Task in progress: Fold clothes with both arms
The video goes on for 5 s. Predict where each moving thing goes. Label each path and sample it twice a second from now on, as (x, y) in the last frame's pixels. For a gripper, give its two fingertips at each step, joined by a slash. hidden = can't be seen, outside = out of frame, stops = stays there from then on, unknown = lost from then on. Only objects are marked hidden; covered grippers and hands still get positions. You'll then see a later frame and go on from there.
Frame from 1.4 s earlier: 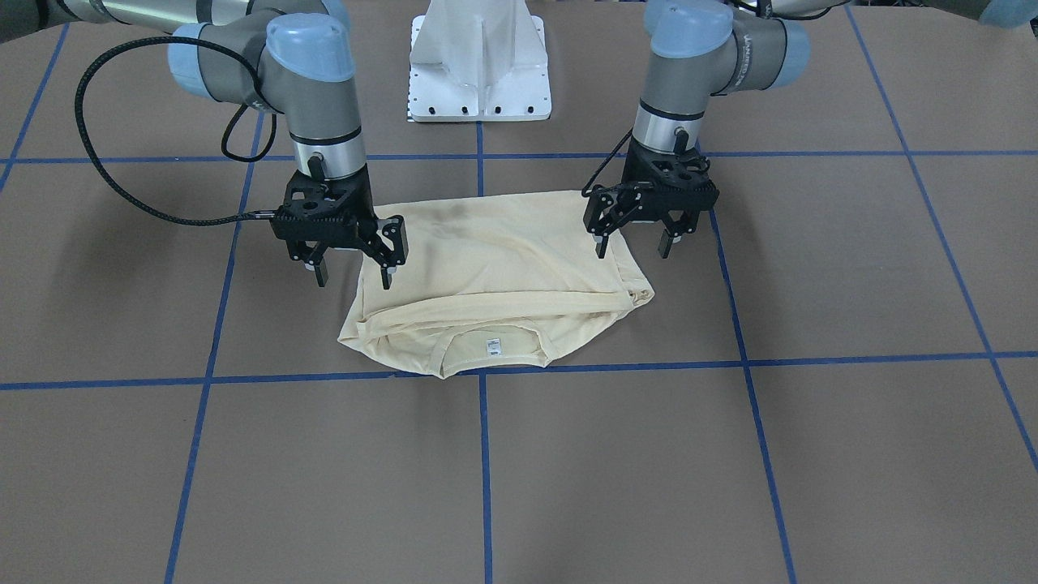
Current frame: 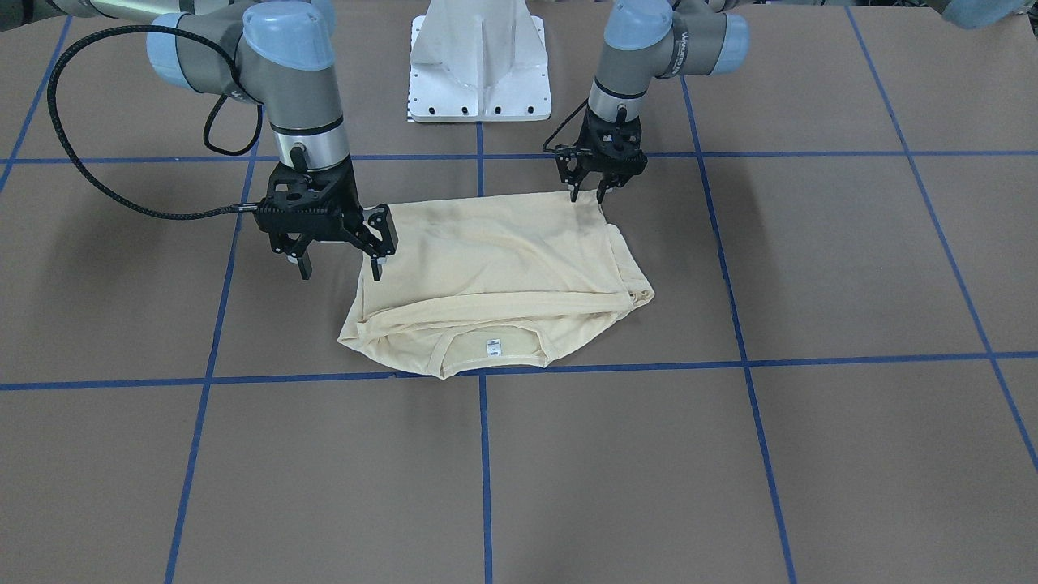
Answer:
cream T-shirt: (491, 279) (491, 279) (491, 279) (500, 287) (532, 317) (565, 347) (579, 370) (581, 380) stops
robot's left gripper: (600, 201)/(573, 199) (599, 203)/(576, 201) (591, 203)/(588, 203) (608, 216)/(608, 216) (678, 293)/(678, 293) (692, 434)/(691, 434) (655, 487)/(654, 487) (716, 488)/(661, 477) (791, 427)/(722, 407) (800, 416)/(731, 396) (799, 415)/(730, 396)
robot's right gripper: (375, 277)/(311, 277) (376, 277)/(312, 276) (377, 276)/(313, 276) (379, 275)/(315, 274) (383, 272)/(319, 272) (391, 268)/(328, 269) (393, 266)/(330, 268) (409, 261)/(348, 262) (469, 277)/(412, 270) (508, 293)/(459, 282) (502, 298)/(474, 292)

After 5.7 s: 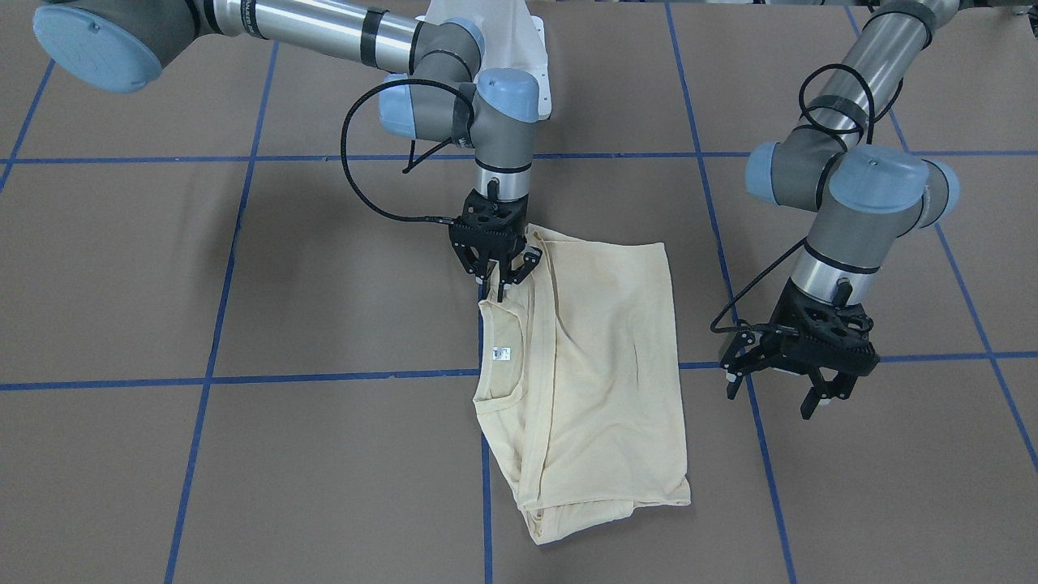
cream T-shirt: (587, 380) (574, 368) (536, 344) (516, 332) stops
robot's right gripper: (502, 300)/(484, 296) (471, 292)/(470, 292) (424, 261)/(423, 261) (411, 254)/(409, 254) (452, 244)/(410, 241) (477, 221)/(420, 221) (490, 223)/(433, 236) (491, 232)/(437, 245) (483, 221)/(432, 227) (474, 233)/(426, 238) (457, 240)/(415, 247)

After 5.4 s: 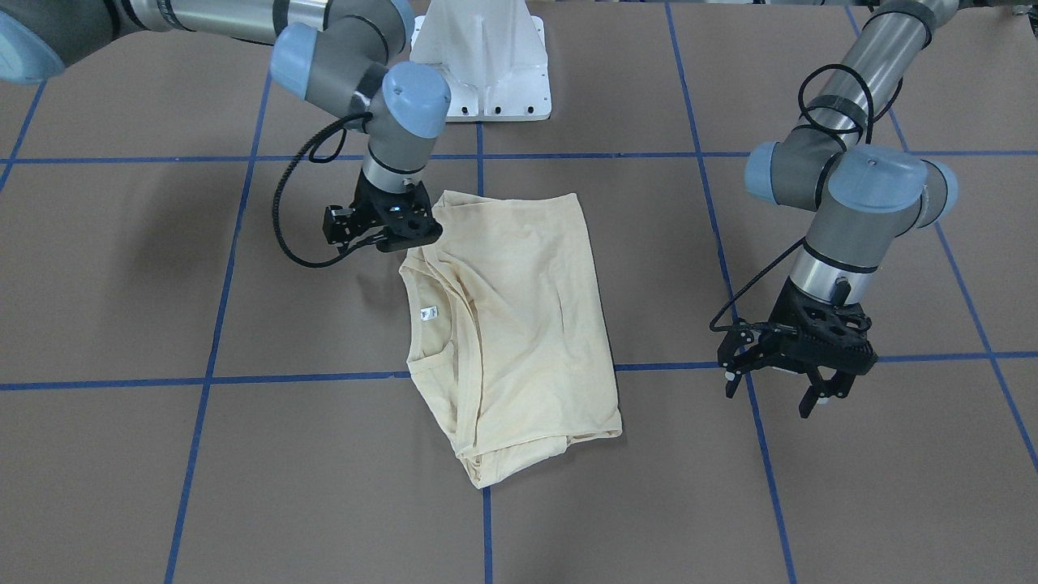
robot's right gripper: (388, 242)/(343, 251) (388, 226)/(338, 237) (479, 272)/(424, 284) (483, 299)/(435, 308) (476, 303)/(442, 309) (461, 304)/(460, 304) (422, 295)/(421, 295) (423, 298)/(381, 305) (447, 332)/(387, 341) (434, 374)/(373, 382) (405, 398)/(343, 406)

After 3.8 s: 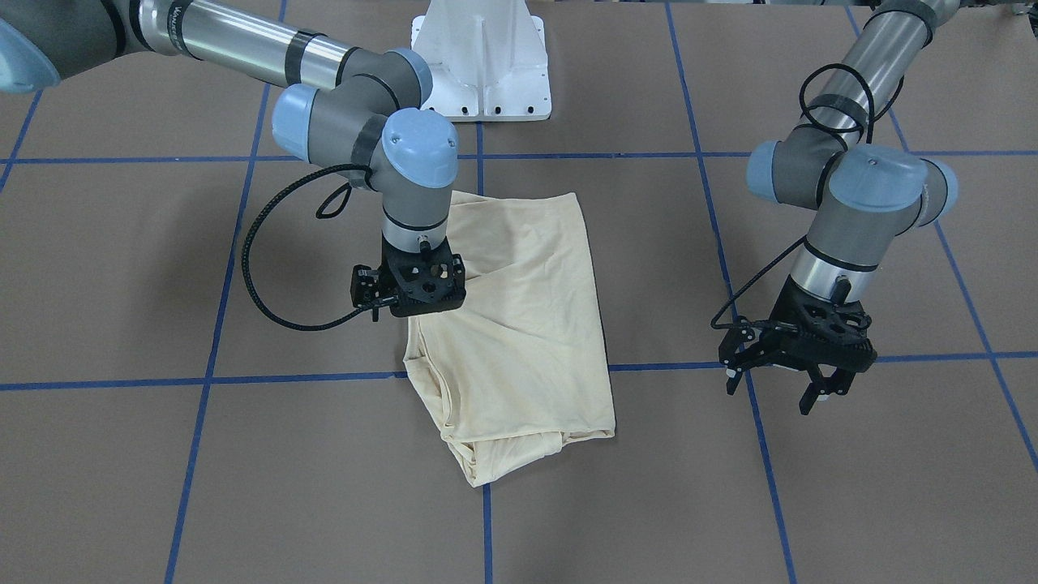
robot's left gripper: (799, 410)/(731, 391) (799, 410)/(731, 391) (799, 410)/(732, 391) (775, 389)/(709, 369) (671, 286)/(614, 269) (596, 217)/(546, 207) (595, 214)/(563, 211) (590, 214)/(570, 212) (585, 209)/(566, 208) (579, 206)/(564, 204) (577, 206)/(570, 205)
robot's right gripper: (438, 312)/(379, 321) (443, 363)/(383, 372) (415, 390)/(354, 397) (408, 390)/(342, 399) (416, 300)/(352, 308) (432, 226)/(373, 231) (433, 215)/(374, 220) stops

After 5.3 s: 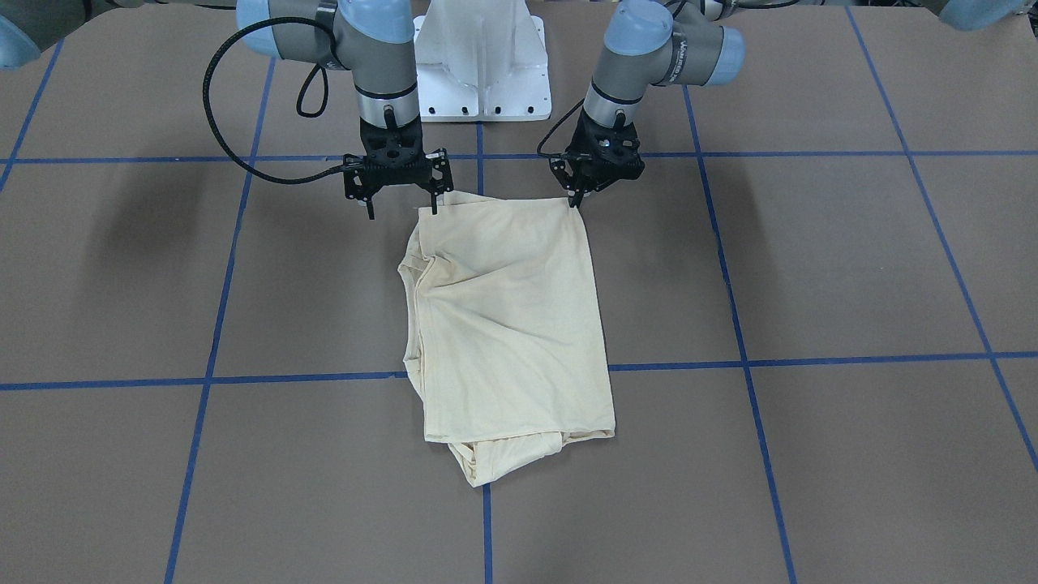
cream T-shirt: (511, 331) (511, 331) (511, 331) (511, 331) (511, 331) (507, 320) (497, 290) (487, 260) (484, 253) (486, 258) (489, 285)
robot's left gripper: (575, 205)/(574, 205) (573, 204)/(572, 204) (574, 204)/(573, 204) (574, 204)/(574, 204) (575, 204)/(574, 204) (574, 204)/(573, 204) (570, 199)/(569, 199) (565, 147)/(565, 147) (558, 114)/(557, 114) (556, 177)/(555, 177) (578, 244)/(578, 244)
robot's right gripper: (431, 212)/(375, 217) (443, 222)/(392, 227) (438, 237)/(402, 241) (435, 240)/(403, 243) (431, 241)/(410, 243) (423, 240)/(422, 240) (425, 235)/(423, 235) (412, 178)/(410, 179) (405, 151)/(403, 152) (424, 216)/(422, 216) (425, 274)/(423, 274)

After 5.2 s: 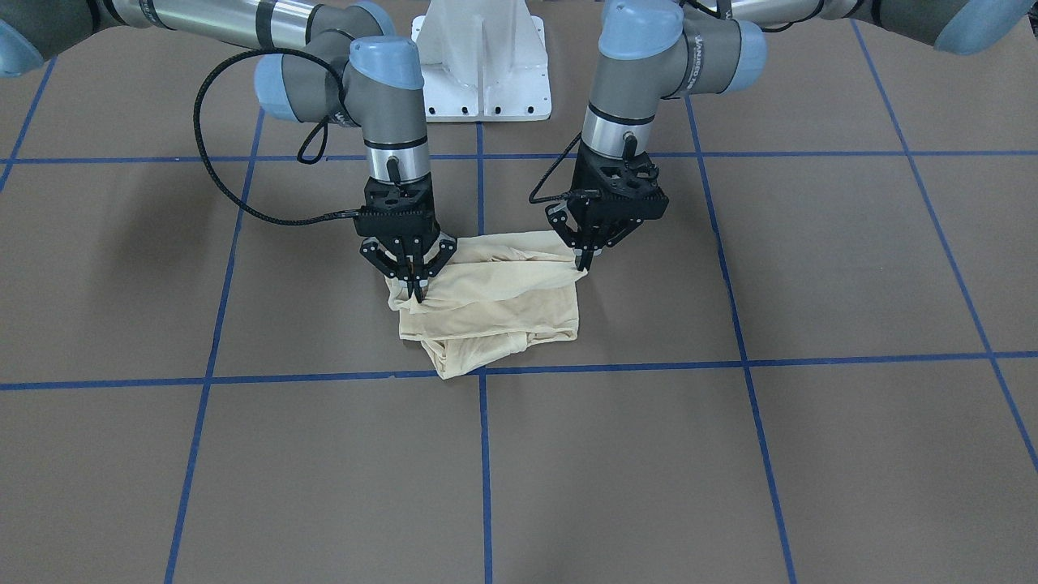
robot's left gripper: (583, 265)/(582, 265) (597, 300)/(594, 300) (631, 327)/(589, 324) (705, 342)/(640, 327) (715, 343)/(650, 327) (715, 342)/(651, 326) (717, 340)/(653, 325) stops
robot's right gripper: (418, 297)/(416, 298) (413, 332)/(411, 332) (436, 335)/(398, 335) (493, 282)/(432, 281) (503, 267)/(447, 264) (501, 291)/(457, 289) (483, 336)/(445, 335) (477, 405)/(432, 406) (511, 361)/(456, 362) (502, 317)/(454, 312) (484, 327)/(440, 322)

